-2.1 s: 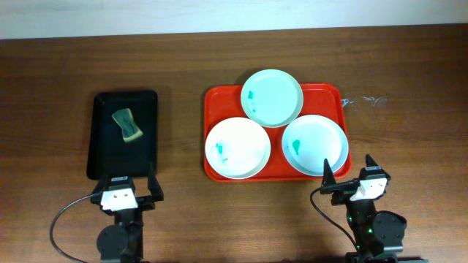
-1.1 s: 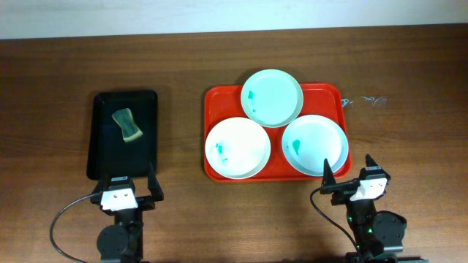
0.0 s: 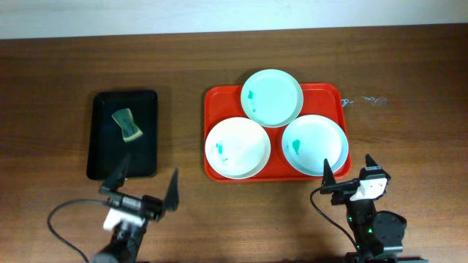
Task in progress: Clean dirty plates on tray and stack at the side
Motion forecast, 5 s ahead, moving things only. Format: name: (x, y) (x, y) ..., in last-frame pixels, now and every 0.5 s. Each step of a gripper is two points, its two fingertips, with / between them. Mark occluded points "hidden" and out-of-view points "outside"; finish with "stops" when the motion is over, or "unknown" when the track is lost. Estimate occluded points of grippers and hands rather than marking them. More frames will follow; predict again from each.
green and yellow sponge: (127, 125) (127, 125) (127, 125) (127, 125) (127, 127) (128, 131) (129, 134) (129, 130) (128, 121) (166, 123) (228, 145)
robot's left gripper: (130, 155)/(174, 169) (120, 107)/(164, 115) (104, 119)/(134, 101) (114, 121)/(135, 107) (113, 130)/(141, 115) (121, 146)/(145, 133) (117, 138)/(141, 125) (120, 133)/(121, 133) (127, 132)/(127, 132) (217, 125)/(217, 125) (226, 149)/(250, 144)

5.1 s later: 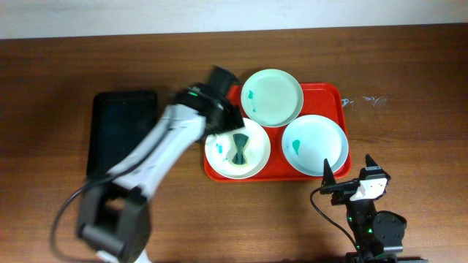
green and yellow sponge: (240, 149) (240, 149) (240, 149) (240, 149) (240, 149) (239, 152) (226, 149) (224, 139) (212, 141) (164, 126) (132, 119)
robot's left gripper: (208, 133)/(239, 123) (135, 141)/(172, 125) (140, 138)/(170, 126) (146, 133)/(171, 124) (171, 135)/(188, 131) (231, 155)/(245, 156) (233, 153)/(233, 153) (223, 125)/(223, 125) (211, 148)/(211, 148) (168, 104)/(168, 104) (124, 113)/(124, 113)
robot's right gripper: (327, 160)/(365, 156) (320, 215)/(337, 170) (286, 130)/(303, 132) (268, 139)/(278, 139) (267, 145)/(273, 145) (267, 145)/(271, 145) (267, 145)/(271, 145) (264, 146)/(269, 146) (268, 144)/(269, 144) (263, 138)/(271, 136) (264, 144)/(264, 144)

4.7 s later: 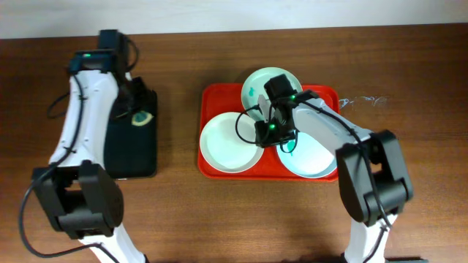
green and yellow sponge: (142, 118) (129, 119) (129, 119) (129, 119) (129, 119) (133, 116) (141, 114) (177, 117) (218, 123) (229, 128) (223, 130)
white plate: (232, 142) (242, 134) (260, 103) (310, 90) (390, 103) (383, 107) stops
pale green plate: (272, 96) (272, 96) (272, 96) (272, 96) (272, 96) (272, 96) (268, 97) (251, 111) (235, 126) stops
robot's left gripper: (137, 111)/(137, 111) (124, 112)/(124, 112) (124, 112)/(124, 112) (124, 113)/(124, 113) (124, 112)/(124, 112) (129, 109)/(129, 109) (140, 107)/(140, 107) (170, 105)/(170, 105) (216, 115)/(216, 115) (235, 129)/(235, 129) (205, 122)/(205, 122)
robot's right gripper: (257, 145)/(265, 143) (272, 117)/(272, 117) (251, 91)/(251, 90) (339, 95)/(339, 95) (418, 116)/(420, 117) (355, 75)/(369, 78) (290, 92)/(304, 90) (279, 111)/(279, 111) (262, 121)/(265, 120) (263, 120)/(263, 120) (259, 119)/(259, 119)

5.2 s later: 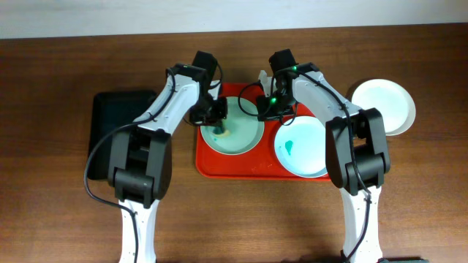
green and yellow sponge: (220, 131) (219, 137) (228, 122) (207, 118) (145, 110) (138, 110) (143, 110) (146, 110) stops
pale green plate: (233, 126) (234, 126) (235, 124) (233, 121) (252, 100) (266, 94) (336, 97) (387, 102) (385, 107) stops
robot's left gripper: (221, 124)/(221, 124) (204, 130)/(204, 130) (228, 109)/(228, 109) (206, 113)/(206, 113) (138, 101)/(138, 101) (133, 101)/(133, 101) (140, 104)/(140, 104) stops
robot's right gripper: (260, 119)/(260, 119) (259, 119)/(259, 119) (262, 116)/(262, 116) (259, 115)/(259, 115) (275, 79)/(275, 79) (261, 81)/(261, 80) (411, 94)/(411, 94) (406, 105)/(424, 117) (309, 127)/(327, 121) (320, 156)/(342, 152) (315, 150)/(338, 147)

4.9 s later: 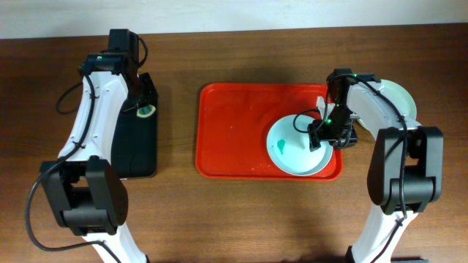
green and yellow sponge: (146, 110) (158, 110) (222, 126) (227, 131) (232, 136) (237, 138) (242, 137) (226, 134) (213, 135) (222, 145) (175, 127)
light blue plate: (300, 145) (295, 145) (278, 131) (266, 132) (255, 132) (247, 133) (246, 134) (244, 135) stops
robot's left gripper: (142, 103)/(142, 103) (156, 102)/(156, 102) (222, 117)/(222, 117) (241, 125)/(241, 125) (241, 126)/(241, 126) (215, 137)/(215, 137) (243, 132)/(243, 132) (213, 126)/(213, 126) (223, 134)/(223, 134) (217, 142)/(217, 142) (195, 115)/(195, 115)
robot's right gripper: (312, 150)/(334, 149) (315, 150)/(326, 149) (306, 134)/(306, 134) (277, 132)/(277, 132) (277, 132)/(277, 132) (272, 133)/(272, 133) stops

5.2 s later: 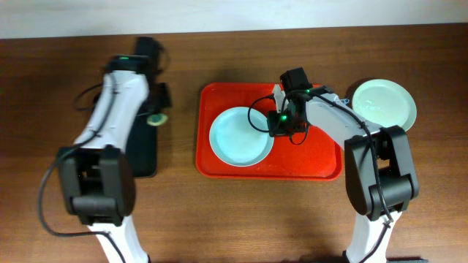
green and yellow sponge: (156, 119) (129, 130) (127, 132) (123, 127) stops
light blue plate: (242, 137) (242, 135) (243, 131) (247, 112) (254, 92) (301, 85) (396, 99) (390, 102) (385, 106) stops
robot's left gripper: (154, 112)/(154, 112) (125, 125)/(126, 125) (117, 122)/(138, 110) (109, 114)/(138, 97) stops
robot's right gripper: (272, 132)/(272, 132) (271, 129)/(271, 129) (273, 132)/(273, 132) (269, 93)/(270, 93) (240, 81)/(240, 80) (340, 82)/(340, 82) (423, 116)/(423, 116) (404, 107)/(429, 128) (373, 161)/(409, 180) (375, 180)/(416, 199) (339, 173)/(380, 169)

